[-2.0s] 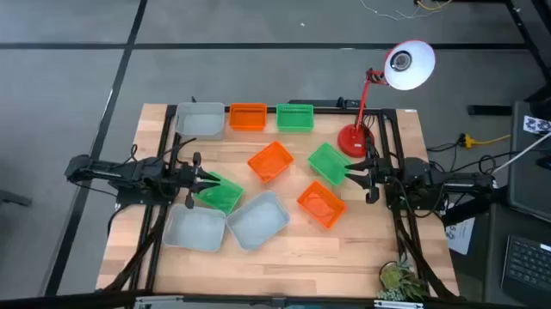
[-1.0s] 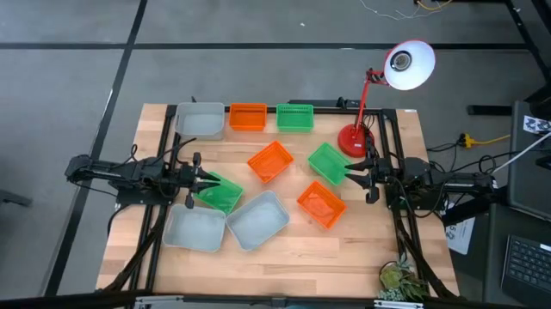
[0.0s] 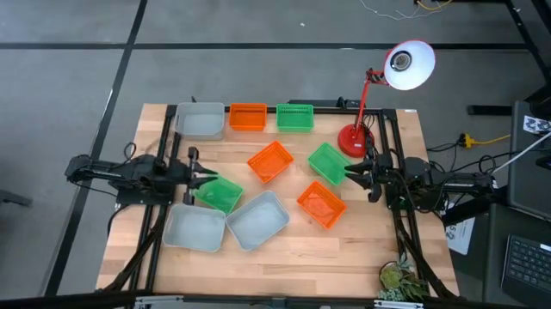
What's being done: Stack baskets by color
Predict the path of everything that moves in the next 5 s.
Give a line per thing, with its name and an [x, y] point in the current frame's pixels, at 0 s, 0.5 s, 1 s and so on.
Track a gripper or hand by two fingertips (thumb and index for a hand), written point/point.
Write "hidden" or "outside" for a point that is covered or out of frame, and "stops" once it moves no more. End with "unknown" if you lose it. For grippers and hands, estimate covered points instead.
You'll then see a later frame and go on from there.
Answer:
green plastic basket: [330, 163] [330, 163] [330, 163] [330, 163] [330, 163] [331, 164] [331, 163] [307, 151] [286, 118] [295, 114] [295, 113]
robot's left gripper: [217, 173]/[217, 176] [206, 159]/[206, 163] [205, 140]/[207, 142] [214, 143]/[215, 146] [237, 139]/[238, 142] [237, 131]/[238, 134] stops
robot's right gripper: [346, 175]/[345, 169] [364, 170]/[362, 162] [332, 153]/[335, 146] [327, 158]/[330, 153] [319, 166]/[323, 161] [319, 175]/[322, 170] [320, 172]/[321, 172] [303, 161]/[303, 160] [286, 132]/[286, 132] [294, 125]/[294, 125] [294, 123]/[294, 123]

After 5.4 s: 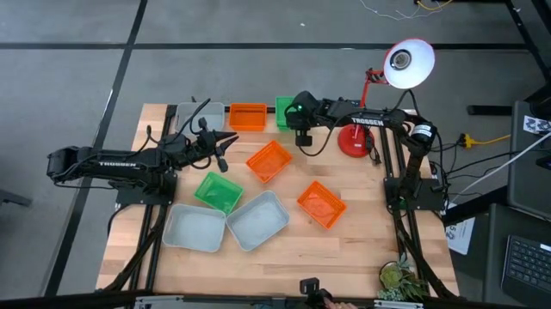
orange plastic basket: [269, 161] [269, 161] [269, 161] [269, 161] [269, 161] [269, 161] [263, 159] stops
orange plastic basket: [321, 204] [321, 204] [321, 204] [321, 204] [321, 204] [318, 198] [303, 178] [292, 163] stops
robot's left gripper: [237, 133]/[238, 136] [237, 134]/[239, 137] [237, 134]/[239, 137] [237, 134]/[239, 137] [237, 134]/[239, 137] [237, 134]/[239, 137] [237, 134]/[239, 137] [242, 140]/[243, 143] [243, 138]/[244, 140] [245, 142]/[247, 144] [245, 148]/[247, 150]
robot's right gripper: [293, 122]/[293, 122] [294, 120]/[294, 119] [294, 121]/[294, 117] [295, 140]/[296, 136] [328, 195]/[329, 190] [313, 202]/[315, 198] [281, 158]/[282, 154] [289, 163]/[291, 160] [331, 133]/[334, 129] [345, 144]/[349, 141] [339, 146]/[342, 143]

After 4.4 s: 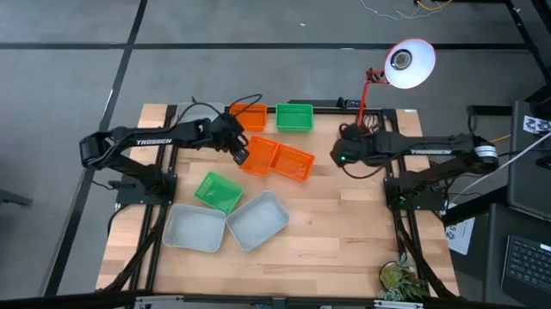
orange plastic basket: [258, 156] [260, 156] [261, 156] [264, 157] [265, 158] [264, 157] [262, 159] [262, 158] [261, 148] [247, 109] [244, 107]
orange plastic basket: [293, 162] [294, 163] [295, 163] [297, 164] [298, 165] [299, 165] [299, 165] [303, 166] [307, 168] stops
robot's left gripper: [244, 144]/[245, 145] [245, 147]/[247, 148] [248, 149]/[250, 150] [251, 149]/[253, 151] [253, 153]/[255, 154] [250, 154]/[252, 156] [250, 156]/[252, 157] [252, 157]/[252, 158] [251, 136]/[251, 136] [238, 81]/[238, 81] [242, 96]/[242, 96]
robot's right gripper: [348, 140]/[352, 138] [339, 146]/[343, 143] stops

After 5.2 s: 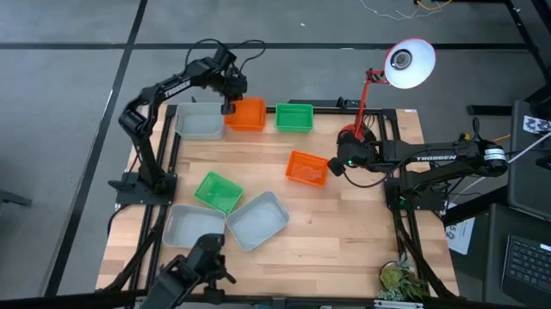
hand on the left: outside outside [199, 279]/[209, 261] [205, 294]/[213, 276] [216, 297]/[224, 279] [226, 297]/[235, 280] [223, 304]/[232, 290] outside [218, 305]/[228, 293] [214, 305]/[223, 294] [217, 307]/[225, 297]
robot's left gripper: [243, 99]/[243, 99] [246, 99]/[246, 101] [248, 93]/[248, 96] [252, 98]/[252, 100] [250, 119]/[250, 120] [269, 118]/[269, 119] [259, 115]/[259, 116] [262, 142]/[261, 142] [260, 131]/[260, 131] [260, 127]/[260, 128] [255, 134]/[255, 135]

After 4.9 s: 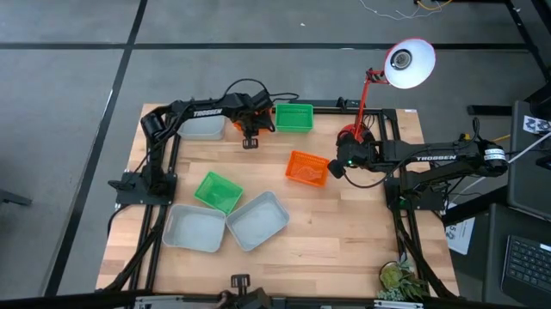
green plastic basket: [219, 192] [219, 192] [219, 192] [233, 182] [255, 166] [270, 158] [276, 162] [282, 166] stops
orange plastic basket: [307, 168] [307, 168] [307, 168] [307, 168] [307, 168] [309, 169] [314, 170] [318, 170] stops
robot's left gripper: [256, 132]/[256, 133] [240, 150]/[240, 151] [213, 190]/[213, 191] [260, 163]/[260, 164] [268, 166]/[268, 167] [231, 153]/[231, 153] [254, 153]/[254, 153] [261, 160]/[261, 161] [239, 137]/[240, 139] [233, 130]/[234, 133] [232, 129]/[233, 131]
robot's right gripper: [337, 150]/[340, 147] [335, 150]/[338, 147] [334, 151]/[338, 148] [333, 150]/[336, 147] [333, 151]/[336, 148] [332, 151]/[335, 148] [331, 152]/[334, 149] [316, 152]/[318, 148] [295, 161]/[296, 155] [280, 161]/[279, 151] [272, 166]/[266, 158]

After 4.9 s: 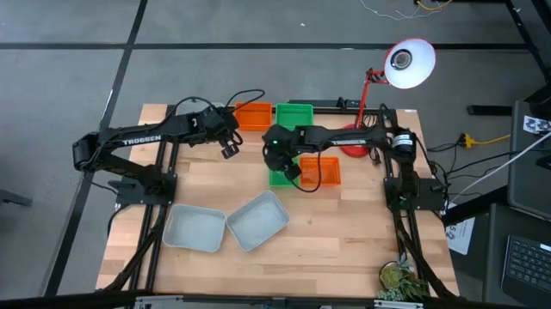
green plastic basket: [284, 167] [284, 167] [283, 167] [286, 147] [289, 126] [292, 106] [297, 110] [297, 113] stops
hand on the right: outside outside outside outside outside [343, 291]/[339, 278] outside outside [338, 277]/[331, 260] [337, 280]/[330, 263] [335, 283]/[328, 266]
robot's left gripper: [232, 128]/[233, 131] [232, 128]/[233, 130] [232, 128]/[233, 130] [232, 129]/[233, 131] [232, 129]/[233, 131] [222, 132]/[223, 134] [212, 137]/[213, 139] stops
robot's right gripper: [271, 165]/[266, 157] [273, 166]/[266, 159] [272, 170]/[265, 164] [272, 165]/[271, 164] [281, 127]/[281, 127] [293, 93]/[293, 93] [299, 98]/[299, 98] [300, 102]/[300, 100] [299, 101]/[299, 95] [296, 99]/[297, 93] [292, 105]/[293, 99]

